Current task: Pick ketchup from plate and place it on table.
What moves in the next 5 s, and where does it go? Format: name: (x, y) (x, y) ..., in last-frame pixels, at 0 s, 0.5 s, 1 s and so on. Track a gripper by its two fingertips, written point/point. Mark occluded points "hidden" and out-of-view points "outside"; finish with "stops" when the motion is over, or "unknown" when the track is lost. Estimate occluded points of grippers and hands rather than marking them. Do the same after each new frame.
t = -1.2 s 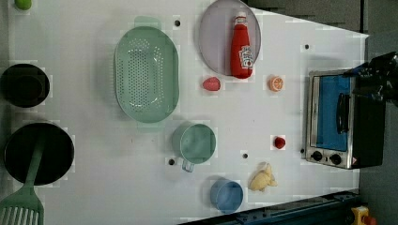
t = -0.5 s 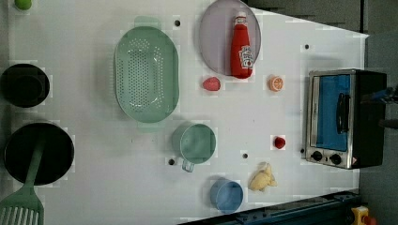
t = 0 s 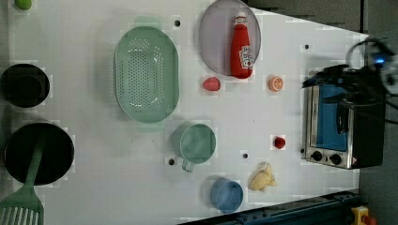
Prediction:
red ketchup bottle: (241, 48) (241, 48) (241, 48) (239, 47) (236, 43) (236, 39) (241, 38) (267, 35) (303, 40) (329, 63) (290, 88)
robot gripper: (302, 86)/(323, 101) (261, 87)/(282, 93) (251, 65)/(272, 69) (237, 62)/(256, 64) (230, 63)/(248, 64) (231, 59)/(248, 60) (237, 58)/(253, 59) (261, 55)/(278, 56) (295, 62)/(312, 63) (317, 86)/(336, 88) (280, 108)/(296, 110)

